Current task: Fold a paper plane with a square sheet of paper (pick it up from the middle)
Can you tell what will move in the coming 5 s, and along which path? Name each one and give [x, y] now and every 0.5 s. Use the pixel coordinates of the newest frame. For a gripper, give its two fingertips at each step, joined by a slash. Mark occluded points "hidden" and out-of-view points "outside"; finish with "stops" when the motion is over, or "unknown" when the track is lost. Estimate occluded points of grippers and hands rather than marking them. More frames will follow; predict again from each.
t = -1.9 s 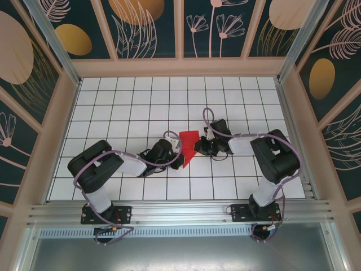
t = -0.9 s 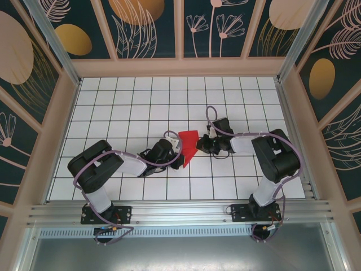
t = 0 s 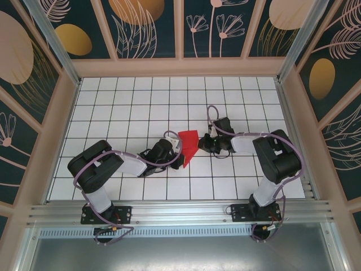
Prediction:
robot's right gripper: [198, 146]/[199, 147] [194, 146]/[195, 146] [192, 152]/[193, 152] [190, 155]/[191, 156] [189, 157]/[190, 157] [188, 160]/[189, 161] [185, 162]/[186, 162] stops

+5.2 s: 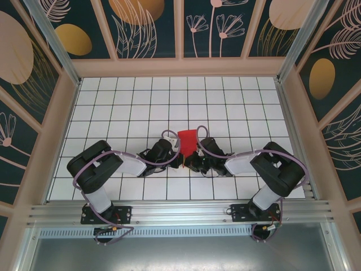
robot's left gripper: [183, 158]/[183, 158] [181, 157]/[182, 157] [175, 153]/[180, 154] stops
robot's right gripper: [184, 164]/[185, 165] [183, 164]/[184, 165] [183, 164]/[183, 164] [182, 163]/[183, 164] [179, 162]/[180, 162] [180, 164]/[181, 164] [184, 153]/[185, 153] [183, 157]/[184, 157] [181, 163]/[182, 163] [180, 163]/[181, 164] [180, 158]/[181, 158]

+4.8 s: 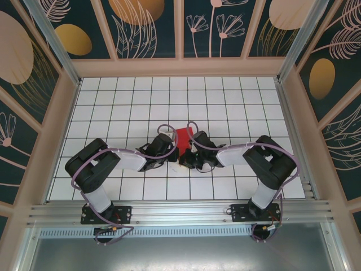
robot's left gripper: [176, 152]/[178, 152] [176, 152]/[178, 152] [176, 152]/[178, 152] [176, 152]/[178, 152] [176, 152]/[178, 152] [176, 152]/[178, 152] [176, 152]/[178, 152] [169, 144]/[178, 145] [184, 140]/[184, 140] [179, 149]/[180, 149] [179, 150]/[180, 150]
robot's right gripper: [180, 163]/[180, 163] [183, 153]/[183, 153] [186, 147]/[187, 148] [186, 149]/[187, 149] [188, 143]/[189, 143] [190, 143]/[191, 143] [191, 141]/[192, 142] [191, 139]/[192, 140] [193, 130]/[197, 132] [191, 135]/[198, 139] [189, 137]/[195, 140]

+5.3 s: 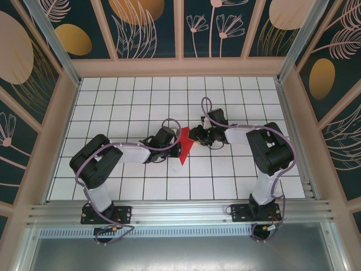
robot's left gripper: [180, 150]/[180, 150] [177, 148]/[181, 148] [179, 147]/[186, 150] [180, 156]/[187, 159] [184, 154]/[185, 155] [184, 154]/[185, 154] [181, 153]/[181, 153] [180, 153]/[180, 153] [176, 154]/[177, 154] [179, 152]/[180, 152] [181, 152]/[181, 152]
robot's right gripper: [188, 137]/[193, 140] [188, 138]/[188, 138] [188, 141]/[188, 141] [190, 143]/[191, 143] [190, 142]/[191, 142] [190, 138]/[192, 141] [196, 138]/[199, 140] [190, 143]/[191, 144] [189, 146]/[190, 147] [189, 144]/[193, 146] [182, 137]/[189, 141]

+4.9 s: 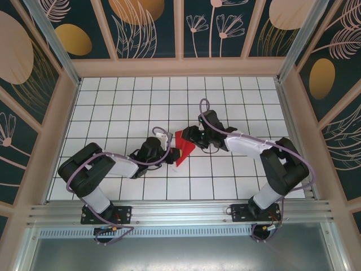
red folded paper: [184, 145] [183, 145] [183, 144] [183, 143] [183, 142] [183, 142] [182, 141] [183, 141] [184, 140] [190, 141] [193, 143]
robot's left gripper: [181, 152]/[181, 152] [180, 153]/[181, 153] [176, 155]/[181, 156] [175, 153]/[181, 154] [177, 154]/[180, 155] [177, 152]/[181, 153] [172, 151]/[180, 153] [175, 151]/[177, 152] [177, 151]/[178, 151] [181, 149]/[182, 149] [184, 152]/[184, 152]
robot's right gripper: [183, 136]/[191, 141] [184, 140]/[187, 142] [184, 140]/[187, 141] [183, 140]/[186, 141] [183, 139]/[185, 140] [183, 138]/[185, 139] [183, 137]/[184, 138] [182, 137]/[183, 137] [182, 136]/[184, 138] [189, 133]/[193, 135] [195, 139]/[198, 141]

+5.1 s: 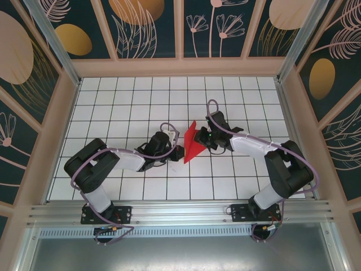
robot's left gripper: [184, 151]/[185, 151] [187, 150]/[187, 150] [191, 153]/[192, 153] [191, 151]/[192, 151] [191, 151]/[191, 151] [191, 149]/[192, 149] [190, 149]/[191, 149] [190, 149]/[190, 149] stops
robot's right gripper: [196, 139]/[199, 141] [201, 145]/[203, 145] [201, 144]/[203, 144] [201, 143]/[202, 143] [201, 142]/[202, 142] [202, 141]/[203, 141] [201, 141]/[203, 141] stops

